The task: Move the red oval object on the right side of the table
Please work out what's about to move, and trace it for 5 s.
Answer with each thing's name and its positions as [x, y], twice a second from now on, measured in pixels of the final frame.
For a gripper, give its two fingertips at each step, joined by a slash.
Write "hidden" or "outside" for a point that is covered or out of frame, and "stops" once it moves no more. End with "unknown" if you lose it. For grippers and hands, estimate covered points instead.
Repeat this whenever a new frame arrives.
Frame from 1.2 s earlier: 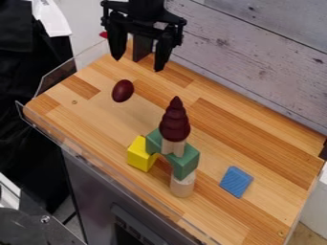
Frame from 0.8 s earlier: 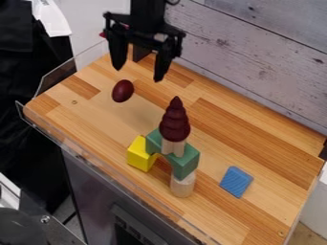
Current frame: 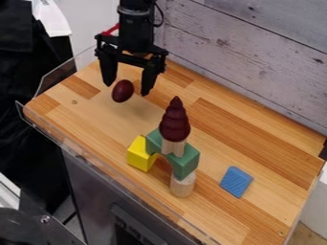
dark red oval egg: [123, 91] [123, 91] [123, 91] [123, 91] [122, 91] [121, 91] [118, 91] [123, 65] [162, 51] [219, 84] [263, 129]
black robot gripper: [108, 86]/[144, 96] [103, 84]/[138, 92] [100, 86]/[135, 93] [100, 89]/[134, 94] [99, 90]/[133, 94] [101, 92]/[131, 95] [106, 93]/[127, 95] [110, 67]/[134, 70] [146, 52]/[173, 59] [201, 84]/[231, 94] [246, 128]/[275, 141]

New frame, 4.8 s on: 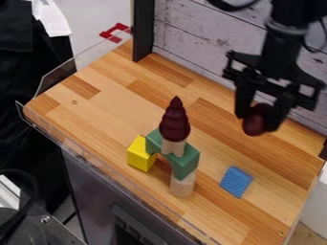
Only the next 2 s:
dark red oval egg: [258, 119] [268, 140] [269, 146] [267, 149] [266, 155]
black robot gripper: [240, 118]/[270, 131] [252, 138]/[281, 153] [253, 145]/[281, 159] [252, 149]/[279, 162] [252, 154]/[279, 167]

